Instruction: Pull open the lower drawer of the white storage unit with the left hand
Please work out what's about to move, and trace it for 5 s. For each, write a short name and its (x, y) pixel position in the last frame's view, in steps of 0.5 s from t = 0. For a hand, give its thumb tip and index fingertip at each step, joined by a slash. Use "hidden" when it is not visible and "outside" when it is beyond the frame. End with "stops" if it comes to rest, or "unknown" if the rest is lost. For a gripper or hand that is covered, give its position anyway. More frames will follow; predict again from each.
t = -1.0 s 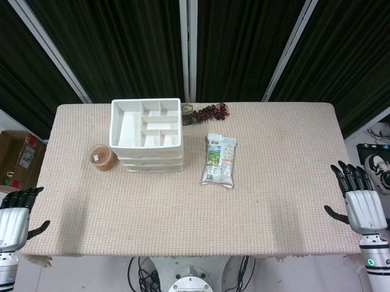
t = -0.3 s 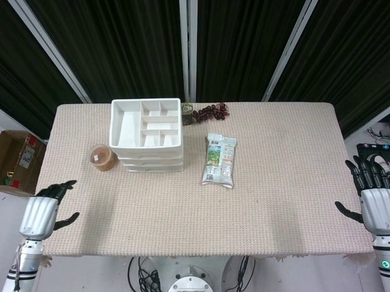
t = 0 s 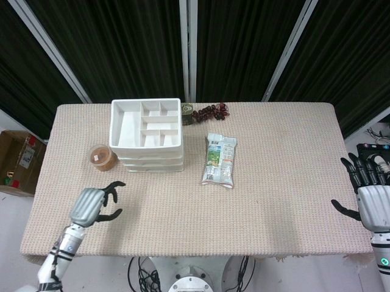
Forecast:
clear plastic drawer: (151, 147) (151, 147) (151, 147) (152, 146) (153, 145) (153, 148) (152, 152) (152, 152) (152, 152) (152, 161) (152, 171)
small white die: hidden hidden hidden hidden hidden hidden hidden hidden hidden (157, 164) (156, 172)
left robot hand: (121, 210)/(125, 184) (158, 192)/(159, 172) (155, 183)/(153, 164) (163, 181)/(161, 163) (164, 178)/(164, 162) (161, 181)/(162, 166) (155, 189)/(157, 173) (141, 194)/(145, 175) (144, 184)/(148, 162) (143, 193)/(148, 178) (143, 204)/(148, 188)

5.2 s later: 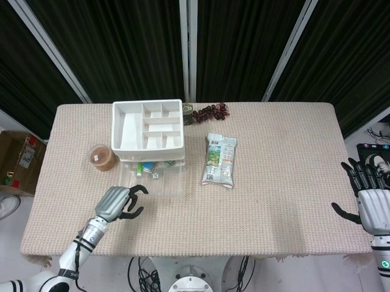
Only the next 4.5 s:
small white die: (155, 176) (157, 176) (157, 176) (157, 176) (156, 176) (156, 177) (155, 178) hidden hidden (178, 222)
left robot hand: (143, 208)/(147, 193) (139, 201)/(147, 182) (150, 186)/(157, 172) (153, 183)/(159, 171) (155, 183)/(159, 172) (154, 180)/(158, 174) (160, 194)/(166, 187) (173, 216)/(181, 209) (155, 212)/(163, 198) (100, 190)/(103, 159)
right robot hand: (333, 204)/(342, 163) (335, 204)/(346, 163) (338, 206)/(349, 164) (340, 206)/(351, 165) (340, 206)/(352, 165) (340, 206)/(352, 166) (339, 207)/(351, 167) stops

